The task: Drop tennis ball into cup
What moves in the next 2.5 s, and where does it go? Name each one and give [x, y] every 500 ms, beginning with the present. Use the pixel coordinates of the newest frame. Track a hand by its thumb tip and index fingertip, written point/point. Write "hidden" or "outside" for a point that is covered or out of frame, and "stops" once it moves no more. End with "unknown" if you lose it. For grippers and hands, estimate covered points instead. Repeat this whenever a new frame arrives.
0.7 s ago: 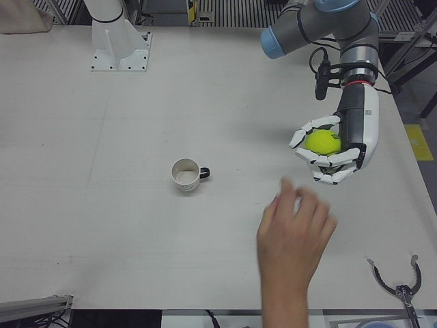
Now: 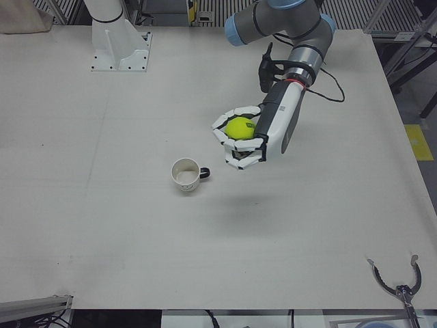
yellow tennis ball: [240, 129] [208, 129] [178, 130] [182, 147] [185, 164] [186, 174]
white robot hand: [214, 127]/[214, 132] [185, 125]/[183, 131] [159, 122]/[154, 131] [160, 123]/[153, 148] [161, 123]/[153, 165] [162, 124]/[152, 175]

